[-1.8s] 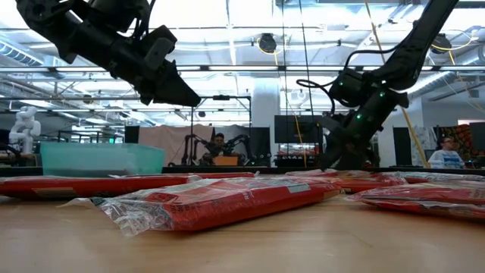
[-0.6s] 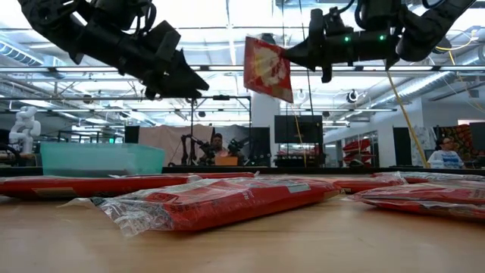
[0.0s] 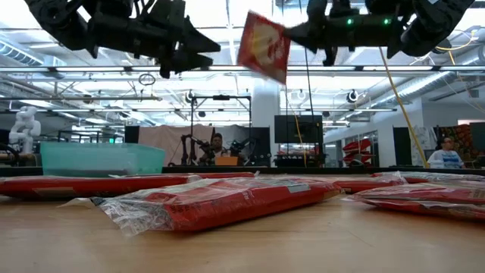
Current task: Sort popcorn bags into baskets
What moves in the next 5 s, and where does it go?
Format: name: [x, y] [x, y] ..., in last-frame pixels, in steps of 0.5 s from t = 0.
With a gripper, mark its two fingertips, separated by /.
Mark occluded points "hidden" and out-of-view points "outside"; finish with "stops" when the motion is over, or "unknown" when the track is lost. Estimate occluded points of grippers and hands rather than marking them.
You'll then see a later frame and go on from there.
red popcorn bag: [264, 47] [258, 27] [243, 17] [221, 14] [172, 45] [132, 84] [131, 116] [129, 143] [121, 153] [107, 169] [103, 170]
robot's left gripper: [214, 60]/[220, 48] [222, 38]/[230, 23] [226, 31]/[231, 25] [212, 21]/[212, 21] [153, 49]/[153, 49] [112, 79]/[112, 79] [108, 123]/[109, 122] [115, 133]/[116, 133] [114, 129]/[121, 132] [119, 125]/[127, 130] [117, 150]/[119, 150]
robot's right gripper: [283, 32]/[283, 32] [281, 19]/[281, 19] [263, 2]/[263, 2] [255, 10]/[257, 14] [240, 57]/[247, 66] [236, 77]/[241, 85] [239, 90]/[244, 97] stops

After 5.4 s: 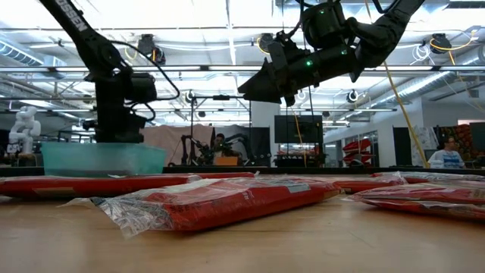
red popcorn bag: [189, 177] [189, 177] [189, 177] [189, 177] [187, 175] [192, 157] [218, 132] [218, 121] [211, 90] [209, 64] [213, 64]
robot's left gripper: [113, 163]/[115, 164] [121, 156]/[124, 157] [175, 115]/[177, 115] [193, 96]/[195, 95] [191, 103]/[192, 102] [196, 107]/[199, 102] [205, 105]/[211, 95] [226, 104]/[226, 103] [211, 72]/[211, 71] [202, 24]/[202, 23] [206, 16]/[206, 15]
robot's right gripper: [239, 91]/[245, 97] [239, 91]/[244, 98] [253, 124]/[261, 133] [240, 166]/[254, 181] [237, 180]/[240, 183] [227, 128]/[227, 128] [228, 82]/[228, 82] [227, 75]/[227, 75] [243, 72]/[247, 79] [245, 67]/[250, 79] [232, 59]/[233, 69]

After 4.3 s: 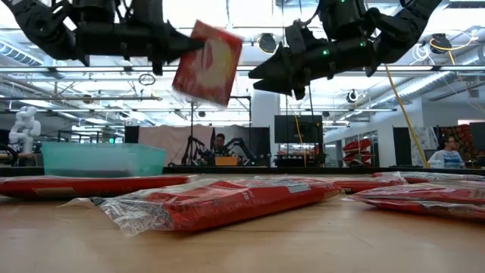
red popcorn bag: [208, 64] [211, 64] [215, 64] [214, 73] [210, 86] [209, 94] [209, 91] [189, 92] [144, 101] [108, 111] [108, 126]
robot's left gripper: [203, 44]/[204, 43] [206, 17]/[206, 16] [204, 10]/[204, 8] [196, 45]/[198, 34] [198, 67]/[200, 63] [177, 53]/[177, 50] [194, 82]/[196, 74] [187, 69]/[188, 68] [122, 68]/[122, 67] [102, 95]/[104, 94] [99, 116]/[103, 114]
robot's right gripper: [249, 76]/[254, 87] [238, 57]/[240, 70] [232, 60]/[232, 61] [250, 108]/[250, 108] [245, 96]/[245, 97] [247, 99]/[248, 100] [245, 96]/[245, 97] [243, 92]/[243, 94] stops

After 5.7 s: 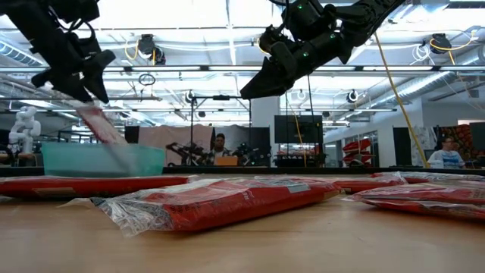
red popcorn bag: [108, 138] [95, 166] stops
red popcorn bag: [332, 184] [332, 184] [332, 184] [332, 184] [332, 184] [332, 184] [332, 184] [318, 176] [293, 151] [268, 118] [243, 85]
robot's left gripper: [95, 105]/[108, 103] [112, 110]/[124, 110] [107, 155]/[112, 156] [102, 164]/[106, 164] [138, 120]/[142, 119] [182, 87]/[184, 85] [202, 85]/[204, 83] [203, 89]/[205, 87] [203, 87]/[207, 82] [217, 98]/[225, 92] [236, 96]/[241, 93]
robot's right gripper: [242, 93]/[244, 96] [242, 92]/[243, 96] [241, 91]/[243, 96] [239, 88]/[241, 93] [248, 100]/[250, 107] [278, 127]/[281, 137] [282, 175]/[284, 181] [279, 178]/[279, 178] [253, 102]/[253, 102] [245, 40]/[245, 40] [238, 33]/[238, 33]

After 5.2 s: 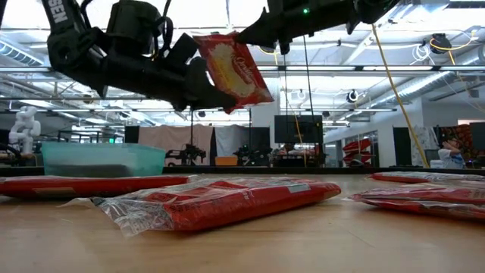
red popcorn bag: [233, 71] [209, 96] [191, 116] [192, 121] [210, 107] [231, 73] [233, 42] [229, 39] [222, 45] [179, 63] [137, 91]
robot's left gripper: [234, 101]/[235, 101] [181, 114]/[181, 114] [163, 140]/[163, 140] [160, 144]/[160, 144] [167, 122]/[168, 122] [171, 98]/[173, 96] [185, 56]/[189, 46] [196, 40]/[198, 28] [196, 37]/[196, 36] [163, 45]/[163, 44] [125, 70]/[125, 70]
robot's right gripper: [237, 39]/[237, 39] [252, 64]/[256, 71] [221, 59]/[227, 70] [211, 102]/[213, 105] [224, 96]/[224, 96] [251, 58]/[251, 59] [257, 32]/[257, 33] [250, 41]/[250, 42] [249, 42]/[249, 44] [250, 82]/[253, 86] [253, 93]/[255, 97]

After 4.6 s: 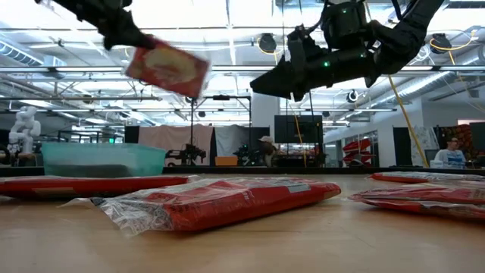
red popcorn bag: [168, 67] [129, 97] [130, 121] [127, 144] [108, 160] [104, 164] stops
robot's left gripper: [153, 48]/[153, 48] [122, 75]/[122, 74] [123, 106]/[123, 105] [123, 124]/[127, 123] [123, 119]/[131, 120] [117, 126]/[125, 127] [108, 157]/[110, 157] [120, 158]/[121, 158] [150, 131]/[151, 131] [186, 112]/[186, 112] [193, 105]/[193, 104]
robot's right gripper: [251, 86]/[253, 90] [252, 93]/[255, 96] [252, 92]/[254, 95] [252, 92]/[254, 95] [252, 91]/[254, 95] [252, 93]/[254, 96] [252, 92]/[254, 96] [252, 93]/[254, 96] [255, 100]/[256, 106] [292, 135]/[292, 145] [374, 144]/[372, 146]

